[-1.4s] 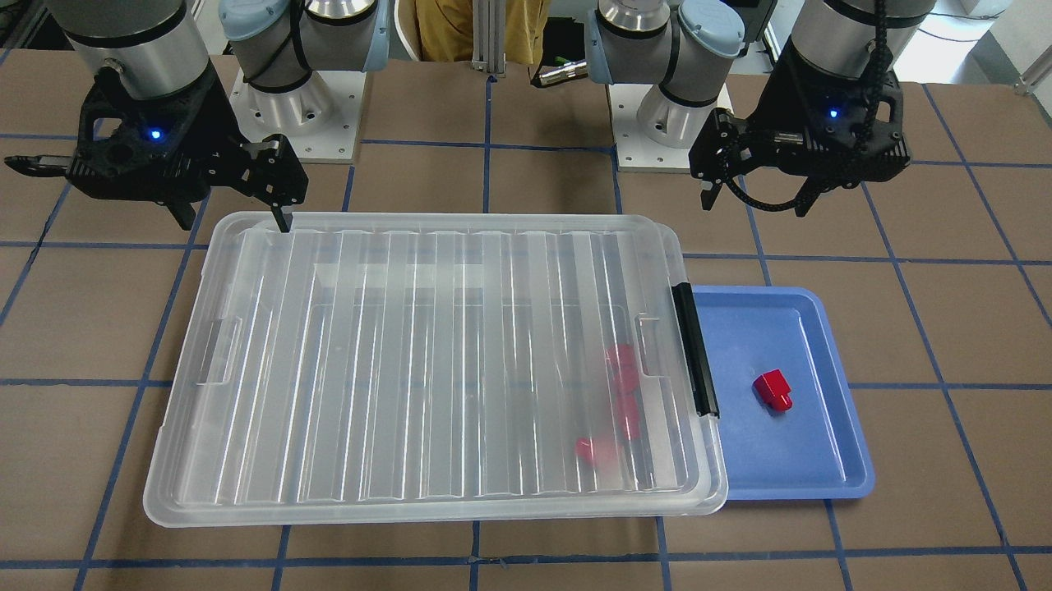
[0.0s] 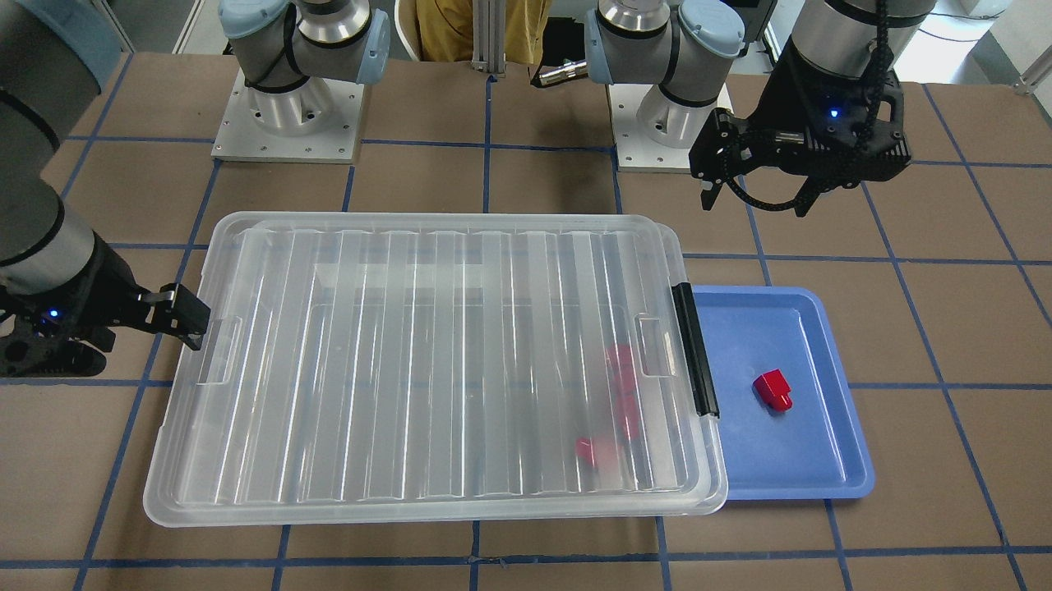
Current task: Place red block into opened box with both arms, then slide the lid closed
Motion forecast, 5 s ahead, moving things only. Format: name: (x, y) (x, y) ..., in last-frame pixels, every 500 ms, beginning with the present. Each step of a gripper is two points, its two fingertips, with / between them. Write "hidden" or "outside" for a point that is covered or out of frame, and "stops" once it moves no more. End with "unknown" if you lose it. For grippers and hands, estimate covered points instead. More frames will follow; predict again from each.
clear plastic lid: (437, 360) (421, 360) (404, 360) (385, 360) (363, 360) (341, 359) (319, 359) (299, 358) (294, 357) (287, 357) (283, 356)
robot's left gripper: (793, 211)/(708, 205) (792, 211)/(708, 205) (792, 211)/(708, 205) (791, 211)/(707, 205) (790, 216)/(707, 210) (815, 247)/(739, 244) (841, 308)/(780, 314) (819, 350)/(769, 358) (799, 365)/(751, 373) (790, 369)/(746, 381) (779, 384)/(760, 389)
robot's right gripper: (201, 345)/(120, 347) (210, 371)/(134, 376) (187, 374)/(109, 380) (161, 375)/(83, 381) (134, 377)/(55, 382) (103, 376)/(24, 379) (74, 374)/outside (58, 373)/outside (44, 369)/outside (40, 367)/outside (4, 331)/outside

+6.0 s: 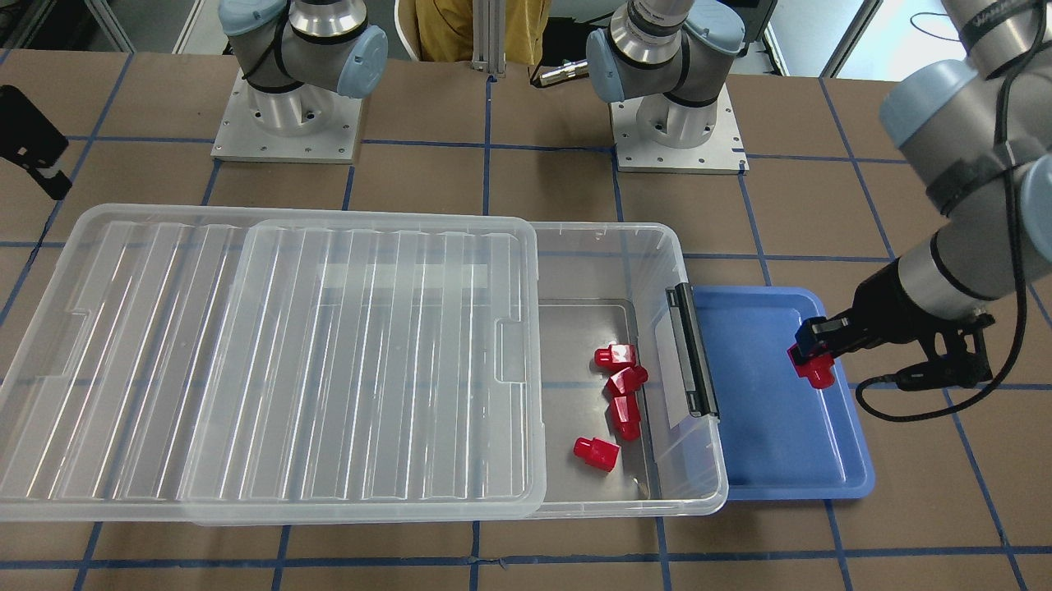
red block: (812, 364) (726, 345) (658, 333) (623, 337) (586, 348) (559, 356) stops
robot's left gripper: (802, 342)/(777, 343) (708, 319)/(680, 316) (654, 329)/(628, 327) (640, 335)/(616, 334) (651, 334)/(607, 331) (687, 321)/(618, 316) (759, 257)/(678, 252) (783, 238)/(700, 232) (766, 238)/(682, 230) stops
robot's right gripper: (115, 202)/(27, 194) (257, 201)/(172, 193) (274, 206)/(190, 197) stops

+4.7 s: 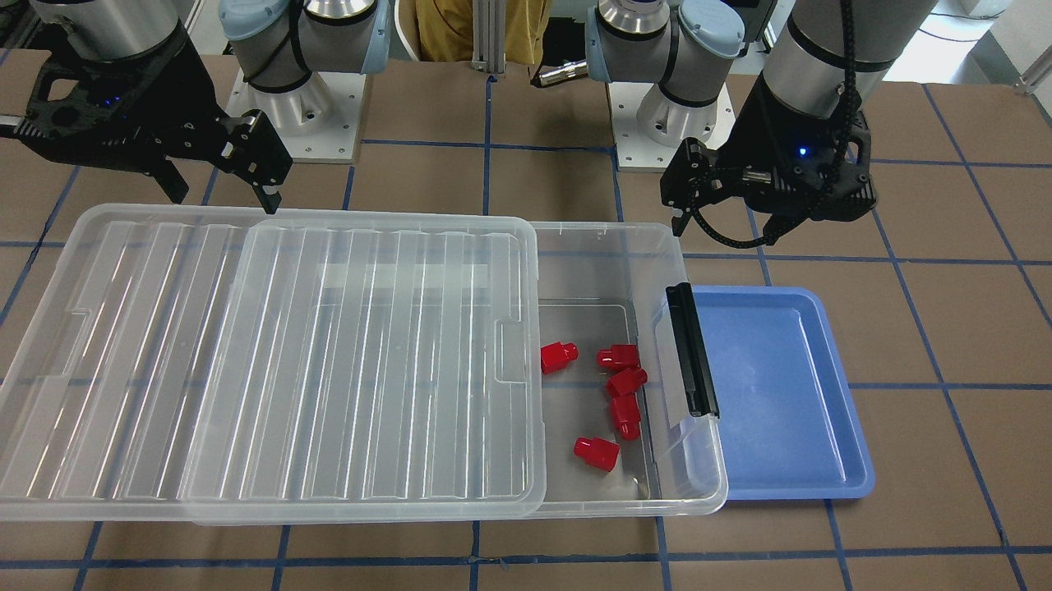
clear plastic lid: (283, 356) (283, 356) (283, 356) (283, 356) (283, 356) (286, 357) (292, 357) (301, 358) (350, 359) (400, 361) (428, 361)
robot's right gripper: (274, 210)/(189, 200) (273, 210)/(189, 200) (198, 222)/(107, 214) outside outside (3, 319)/outside (25, 325)/outside (56, 332)/outside (93, 340)/(22, 337) (158, 348)/(86, 344) (177, 349)/(104, 346)

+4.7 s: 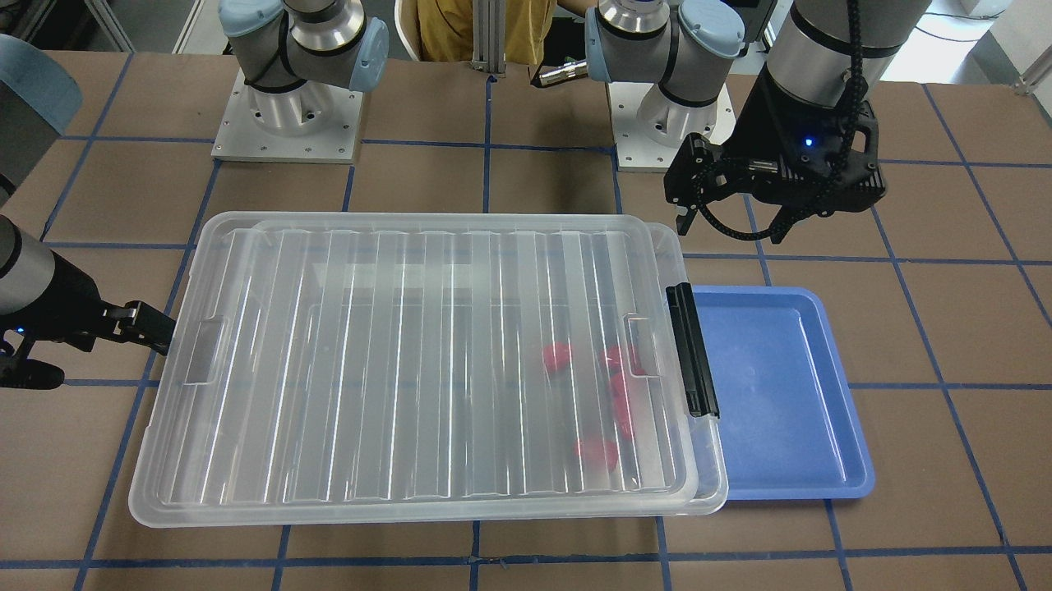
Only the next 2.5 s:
clear plastic lid: (421, 361) (434, 361) (442, 361) stops
robot's right gripper: (171, 349)/(99, 345) (186, 349)/(113, 348) (175, 347)/(97, 348) (153, 261)/(63, 262) (260, 210)/(174, 207) (285, 206)/(199, 203)

